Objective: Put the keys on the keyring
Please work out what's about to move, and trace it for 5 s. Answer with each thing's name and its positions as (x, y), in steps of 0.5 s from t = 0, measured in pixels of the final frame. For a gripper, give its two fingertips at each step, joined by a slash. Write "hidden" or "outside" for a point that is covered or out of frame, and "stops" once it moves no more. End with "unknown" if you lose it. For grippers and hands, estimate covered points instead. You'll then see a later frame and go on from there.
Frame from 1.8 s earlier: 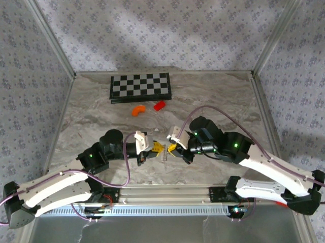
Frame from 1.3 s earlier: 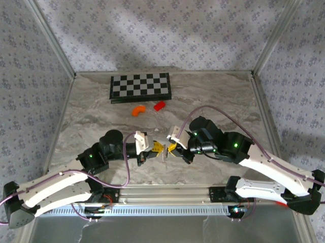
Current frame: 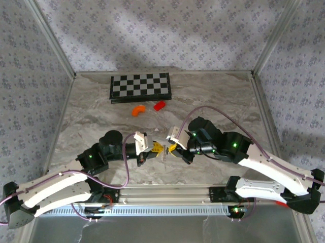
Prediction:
metal keyring holder: (164, 154) (164, 154) (164, 155) (164, 155) (164, 155) (164, 155) (164, 155) (162, 153) (159, 151) (157, 151) (154, 150)
key with black tag: (167, 151) (167, 151) (166, 151) (166, 151) (167, 151) (167, 150) (166, 150) (173, 149) (178, 149) (177, 152) (177, 154)
robot's left gripper: (163, 148)/(163, 148) (163, 148)/(163, 148) (163, 148)/(163, 148) (163, 148)/(163, 148) (163, 148)/(163, 148) (163, 148)/(163, 148) (163, 148)/(163, 148) (162, 146)/(162, 146) (155, 146)/(156, 146) (152, 144)/(152, 144) (152, 144)/(152, 144)
robot's right gripper: (170, 150)/(170, 150) (169, 150)/(169, 150) (169, 151)/(169, 150) (169, 150)/(169, 150) (170, 150)/(170, 150) (170, 150)/(170, 150) (169, 150)/(169, 150) (173, 147)/(173, 146) (186, 158)/(187, 158) (182, 159)/(182, 159) (177, 158)/(181, 156)

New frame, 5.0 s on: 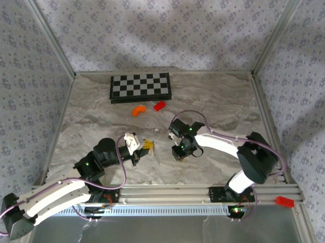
key with black tag: (177, 154) (177, 154) (177, 154) (177, 154) (177, 154) (177, 154) (177, 154) (176, 154) (174, 152) (172, 150) (167, 151)
robot's right gripper: (177, 158)/(181, 155) (182, 158)/(187, 157) (182, 156)/(185, 156) (180, 157)/(184, 156) (180, 159)/(183, 158) (180, 158)/(183, 158) (180, 158)/(182, 158) (180, 158)/(182, 158) (179, 154)/(180, 154) (174, 151)/(174, 151) (170, 149)/(170, 149)

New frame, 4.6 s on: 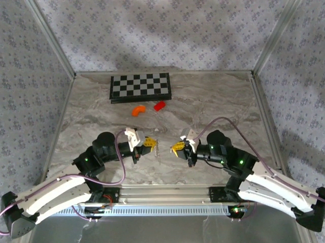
key with black tag: (171, 149) (166, 151) (166, 152) (165, 153) (164, 152) stops
robot's left gripper: (155, 142)/(156, 142) (157, 147)/(157, 147) stops
robot's right gripper: (173, 149)/(173, 149) (170, 150)/(171, 149) (169, 151)/(169, 150) (168, 151)/(168, 151) stops

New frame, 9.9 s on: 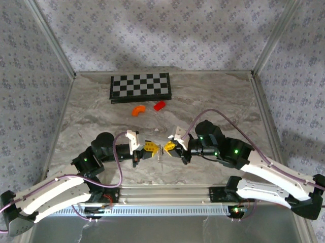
metal keyring holder: (160, 155) (160, 154) (160, 154) (160, 155) (160, 155) (160, 155) (160, 155) (160, 154) (160, 153) (160, 152) (154, 146)
key with black tag: (162, 151) (165, 149) (165, 150) (165, 150) (164, 150) (164, 151) (164, 151) (165, 151) (167, 151) (169, 151) (179, 153)
robot's left gripper: (158, 147)/(158, 148) (158, 148)/(158, 148) (158, 148)/(158, 148) (158, 148)/(158, 148) (158, 148)/(158, 148) (158, 148)/(158, 148) (158, 148)/(158, 148) (158, 148)/(158, 148) (159, 147)/(159, 148) (158, 146)/(158, 146) (153, 141)/(153, 141)
robot's right gripper: (165, 149)/(165, 148) (167, 148)/(167, 147) (167, 148)/(167, 148) (167, 148)/(167, 148) (167, 149)/(167, 148) (166, 149)/(166, 149) (166, 150)/(166, 149) (166, 150)/(166, 150) (164, 149)/(164, 148) (169, 148)/(169, 148) (182, 152)/(183, 152)

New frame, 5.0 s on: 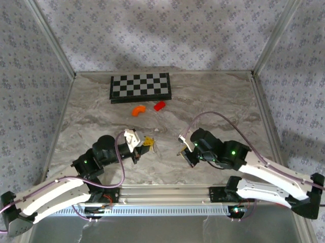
robot's right gripper: (182, 152)/(182, 151) (189, 158)/(189, 157) (187, 159)/(187, 159) (183, 155)/(183, 155) (179, 153)/(180, 153) (177, 152)/(177, 152) (175, 152)/(175, 152) stops

